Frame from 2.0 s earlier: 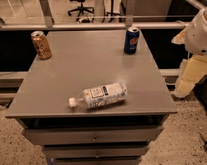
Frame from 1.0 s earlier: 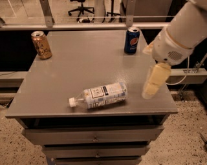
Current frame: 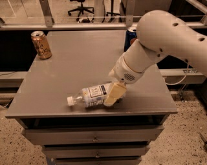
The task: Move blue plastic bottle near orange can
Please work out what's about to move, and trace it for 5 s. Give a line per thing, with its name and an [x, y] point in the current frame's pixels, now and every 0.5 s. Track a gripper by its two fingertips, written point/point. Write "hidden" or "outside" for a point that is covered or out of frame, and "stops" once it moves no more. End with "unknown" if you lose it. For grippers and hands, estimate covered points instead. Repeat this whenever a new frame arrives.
clear plastic bottle with blue-white label: [99, 95] [100, 89] [101, 83] [100, 84] [100, 82] [100, 69] [98, 56] [92, 49] [82, 47] [75, 46] [70, 46]
robot gripper with yellow fingers: [107, 104]/[109, 75] [109, 98]/[111, 73] [111, 91]/[114, 71] [111, 92]/[114, 70] [110, 90]/[113, 69] [109, 78]/[113, 59] [106, 65]/[112, 49] [96, 58]/[103, 44] [86, 56]/[93, 42] [78, 55]/[85, 42] [73, 55]/[80, 42]

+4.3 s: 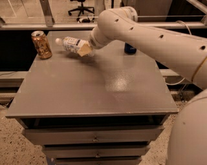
clear plastic bottle with blue-white label: [76, 46] [71, 46] [66, 47] [63, 47] [65, 46] [66, 45] [66, 45] [66, 45] [66, 45] [63, 45] [59, 44]
robot gripper with yellow fingers: [80, 55]/[87, 42] [75, 55]/[81, 42] [69, 55]/[76, 42] [66, 56]/[73, 41] [65, 56]/[73, 39] [63, 57]/[72, 36] [63, 57]/[73, 36] [64, 59]/[76, 37] [62, 61]/[75, 38] [59, 63]/[72, 39] [55, 64]/[70, 39]

